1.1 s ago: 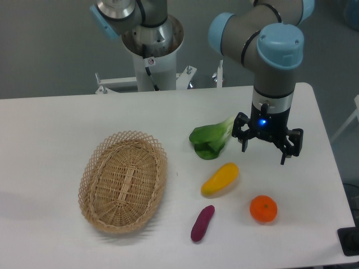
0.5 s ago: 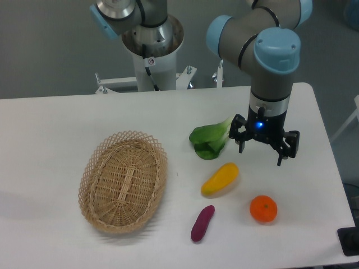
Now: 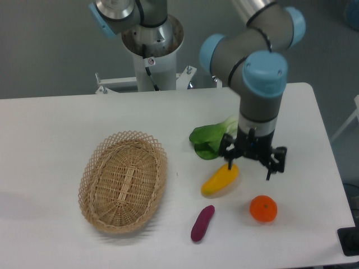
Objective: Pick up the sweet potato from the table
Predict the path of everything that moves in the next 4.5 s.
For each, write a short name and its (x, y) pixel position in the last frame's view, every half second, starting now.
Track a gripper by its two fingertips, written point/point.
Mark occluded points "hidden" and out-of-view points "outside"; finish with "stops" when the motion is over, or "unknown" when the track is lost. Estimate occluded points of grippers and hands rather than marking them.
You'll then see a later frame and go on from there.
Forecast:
purple sweet potato: (203, 223) (203, 223) (203, 223) (203, 223) (203, 223) (206, 222) (231, 210) (252, 186) (262, 159) (273, 132)
gripper: (266, 176)/(231, 167) (240, 208)/(208, 198) (222, 223)/(193, 211) (215, 227)/(186, 215) (210, 228)/(193, 221) (210, 225)/(200, 220) (230, 217)/(219, 213) (276, 180)/(263, 176) (290, 144)/(278, 139) (278, 131)/(266, 126)

